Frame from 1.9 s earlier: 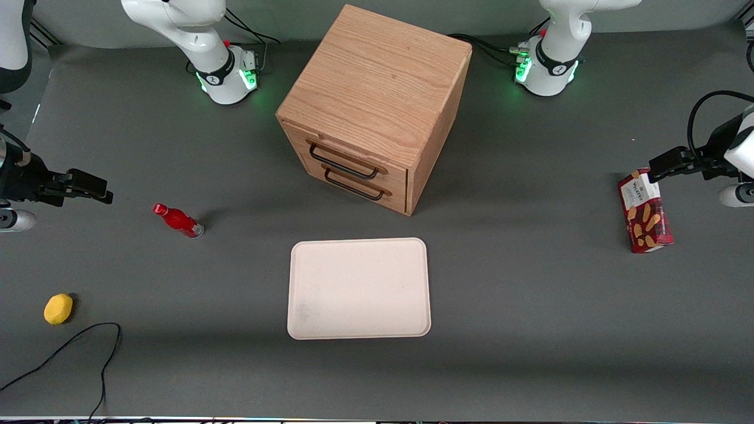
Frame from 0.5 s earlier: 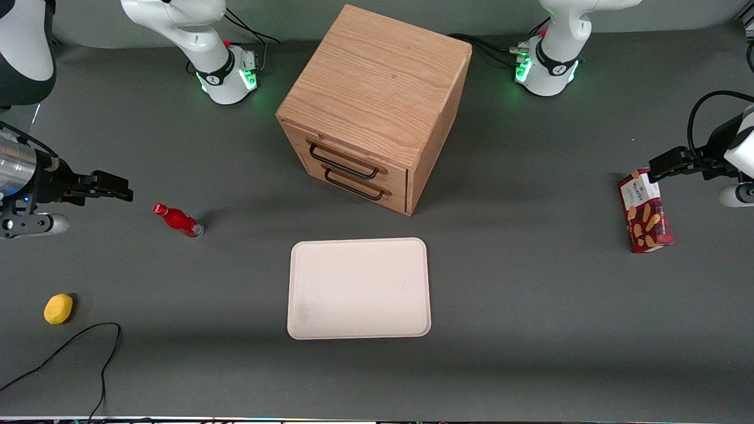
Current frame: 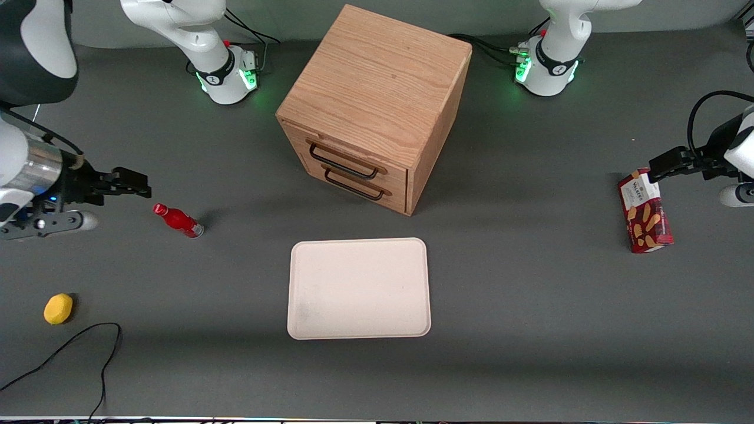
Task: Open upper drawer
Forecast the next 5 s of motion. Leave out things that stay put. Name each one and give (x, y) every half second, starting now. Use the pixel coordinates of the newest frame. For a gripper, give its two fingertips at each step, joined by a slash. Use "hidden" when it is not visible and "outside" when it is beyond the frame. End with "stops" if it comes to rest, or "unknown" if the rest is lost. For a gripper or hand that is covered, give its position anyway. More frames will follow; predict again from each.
gripper: (106, 201)/(150, 194) (177, 214)/(215, 202) (236, 219)/(272, 201) (259, 218)/(290, 192) (281, 206)/(307, 178) (296, 195)/(320, 165) (307, 186)/(329, 155) (310, 187)/(332, 157) (316, 185)/(337, 155) (323, 192)/(344, 162) (325, 198)/(343, 167)

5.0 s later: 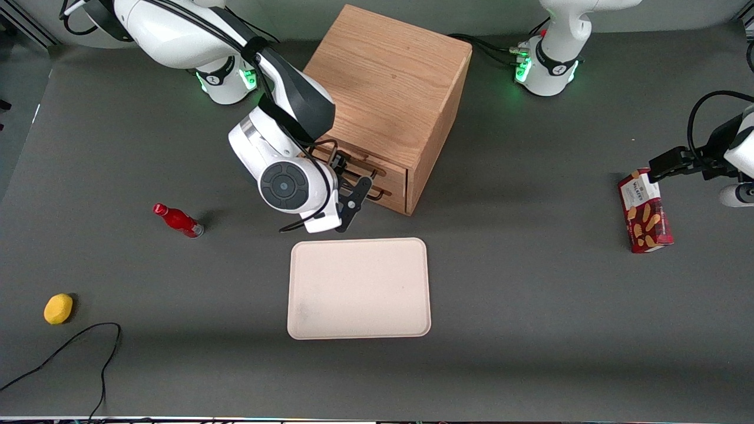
upper wooden drawer: (366, 115) (363, 123) (360, 127) (358, 132) (356, 137) (354, 141) (351, 148) (349, 153) (347, 156) stops
gripper: (325, 198)/(343, 166) (322, 204)/(338, 171) (319, 208)/(335, 175) (314, 216)/(331, 184) (312, 222)/(329, 190) (310, 226)/(327, 194) (302, 234)/(320, 203) (299, 239)/(318, 208) (295, 245)/(314, 214) stops

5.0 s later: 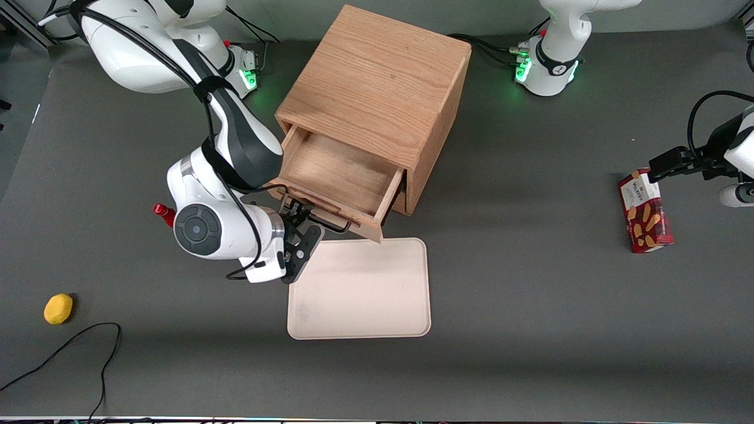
upper wooden drawer: (344, 160) (343, 164) (341, 167) (340, 170) (339, 173) (335, 177) (332, 184) (329, 191) (326, 197) (324, 201) (323, 204)
gripper: (292, 249)/(311, 216) (288, 253)/(308, 221) (288, 259)/(308, 226) (284, 264)/(304, 231) (283, 267)/(304, 234) (283, 275)/(304, 242) (277, 282)/(298, 249) (269, 290)/(291, 257) (261, 295)/(284, 263) (256, 299)/(280, 267) (254, 300)/(279, 268)

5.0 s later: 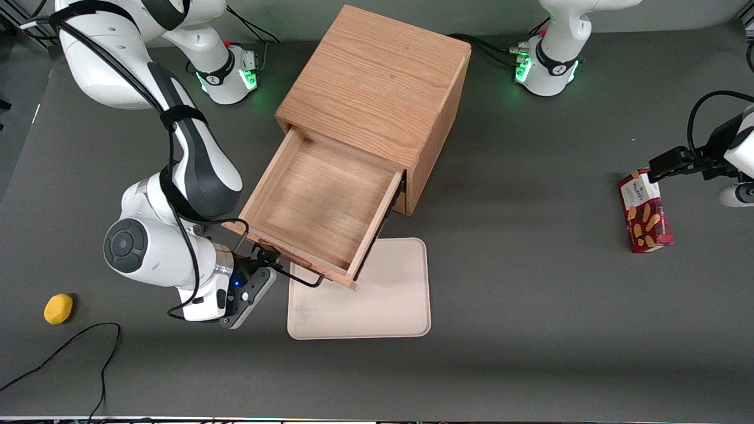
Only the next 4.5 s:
gripper: (254, 300)/(279, 268) (253, 300)/(278, 268) (241, 306)/(268, 272) (212, 293)/(241, 257) (131, 259)/(168, 226) (93, 201)/(137, 183) (110, 178)/(152, 175) (98, 179)/(140, 179) (85, 178)/(127, 177) (62, 179)/(105, 177)

